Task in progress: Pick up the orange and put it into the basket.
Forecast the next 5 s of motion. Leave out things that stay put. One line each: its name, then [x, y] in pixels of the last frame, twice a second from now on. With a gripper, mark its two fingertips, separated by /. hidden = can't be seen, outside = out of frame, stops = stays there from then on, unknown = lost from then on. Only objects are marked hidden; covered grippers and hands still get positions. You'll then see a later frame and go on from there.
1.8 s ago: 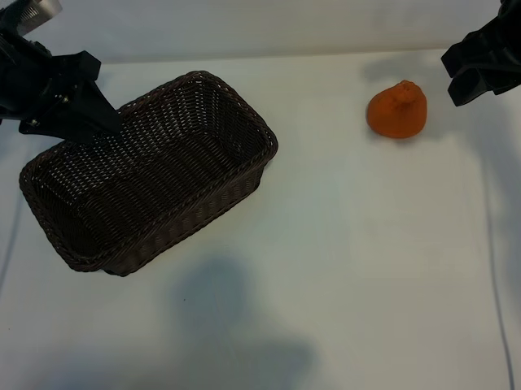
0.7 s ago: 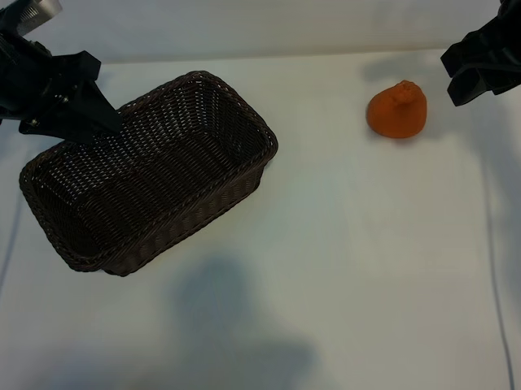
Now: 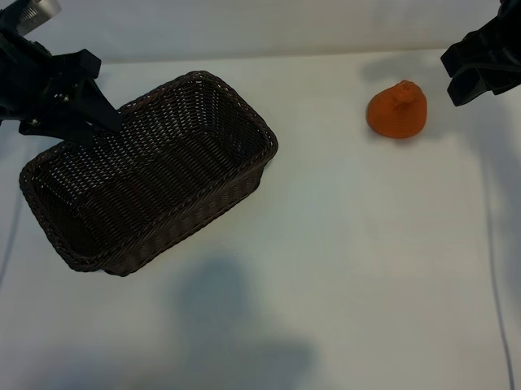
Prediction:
dark brown wicker basket: [149, 173] [149, 173] [149, 173] [149, 173] [149, 173] [149, 173] [149, 173] [151, 174] [157, 175] [161, 152] [161, 113]
robot's left gripper: [90, 138]/[118, 127] [0, 127]/[38, 114] outside outside outside outside/[17, 179] [9, 208]/[40, 189] [36, 220]/[65, 200] [67, 219]/[75, 212] [67, 202]/[76, 195] [53, 152]/[62, 145]

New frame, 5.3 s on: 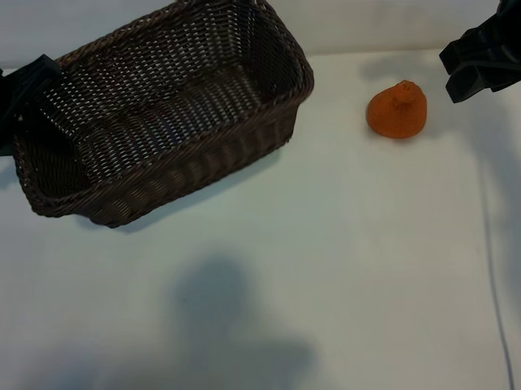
dark brown wicker basket: [160, 106] [152, 155] [139, 170] [172, 159] [235, 145] [279, 143] [280, 163] [285, 171] [290, 170] stops
robot's left gripper: [52, 153]/[62, 146] [48, 170]/[58, 167] [33, 176]/[43, 173] [58, 171]/[68, 168] [149, 131]/[160, 129] [169, 138]/[179, 136] [184, 156]/[194, 154] [192, 165]/[202, 164] [197, 167]/[206, 165] [194, 168]/[218, 163] [182, 165]/[214, 159]
robot's right gripper: [454, 93]/[488, 84] [454, 93]/[488, 84] [454, 93]/[488, 84] [447, 92]/[480, 85] [444, 92]/[478, 85] stops

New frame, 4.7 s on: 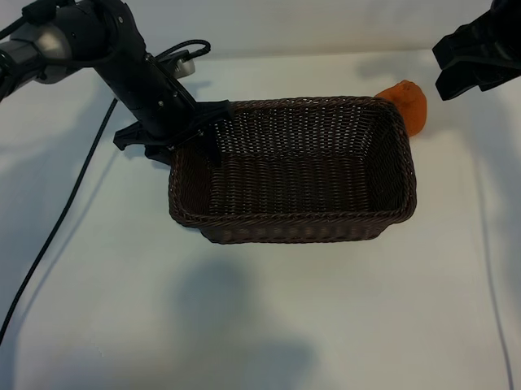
robot's left gripper: [191, 170]/[221, 163] [165, 161]/[199, 156] [140, 112]/[177, 108] [137, 103]/[174, 99] [114, 132]/[153, 129] [108, 132]/[146, 128] stops
robot's right gripper: [444, 90]/[477, 83] [443, 88]/[477, 81] [443, 88]/[476, 81] [443, 88]/[476, 80] [443, 88]/[476, 80] [443, 88]/[476, 80] [442, 83]/[475, 76] [435, 43]/[469, 36] [433, 32]/[463, 25] [408, 68]/[435, 64] [410, 45]/[436, 40]

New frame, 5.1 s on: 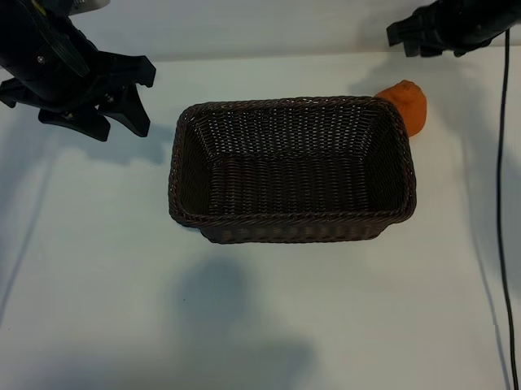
orange: [396, 110] [396, 110] [396, 110] [396, 110] [398, 99] [425, 84] [456, 70] [475, 54] [481, 96] [477, 107] [409, 106]
robot's right gripper: [408, 52]/[434, 47] [397, 84]/[421, 81] [393, 83]/[417, 82] [390, 99]/[413, 97] [401, 86]/[407, 86] [440, 57]/[447, 56] [464, 44]/[472, 43] [486, 31]/[494, 30] [494, 76]/[502, 74] [485, 89]/[493, 88] [420, 86]/[427, 84]

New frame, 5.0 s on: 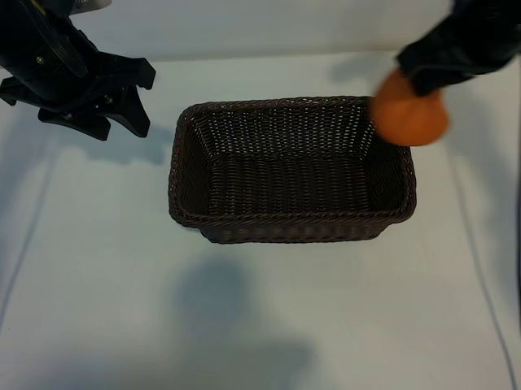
orange: [409, 106] [290, 101] [295, 129] [300, 158] [305, 181] stops
robot's right gripper: [420, 86]/[427, 84] [292, 82]/[299, 77] [286, 102]/[293, 98] [296, 161]/[301, 156] [298, 169]/[303, 165] [293, 174]/[308, 161] [296, 170]/[321, 149] [313, 135]/[337, 114] [377, 133]/[401, 116] [508, 101]/outside [508, 88]/outside

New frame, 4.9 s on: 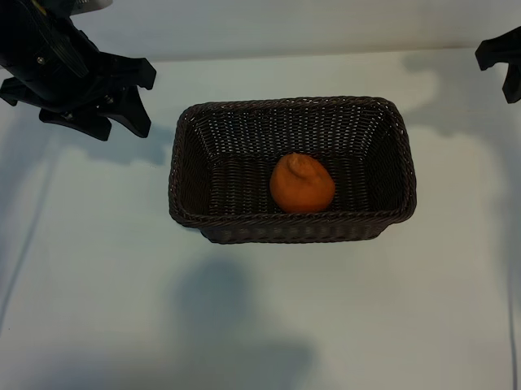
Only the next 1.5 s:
robot's left gripper: [108, 132]/[147, 129] [110, 132]/[148, 129] [97, 111]/[137, 107] [95, 109]/[135, 105]
robot's right gripper: [510, 95]/outside [502, 76]/outside [490, 77]/[518, 76] [490, 93]/[516, 92]

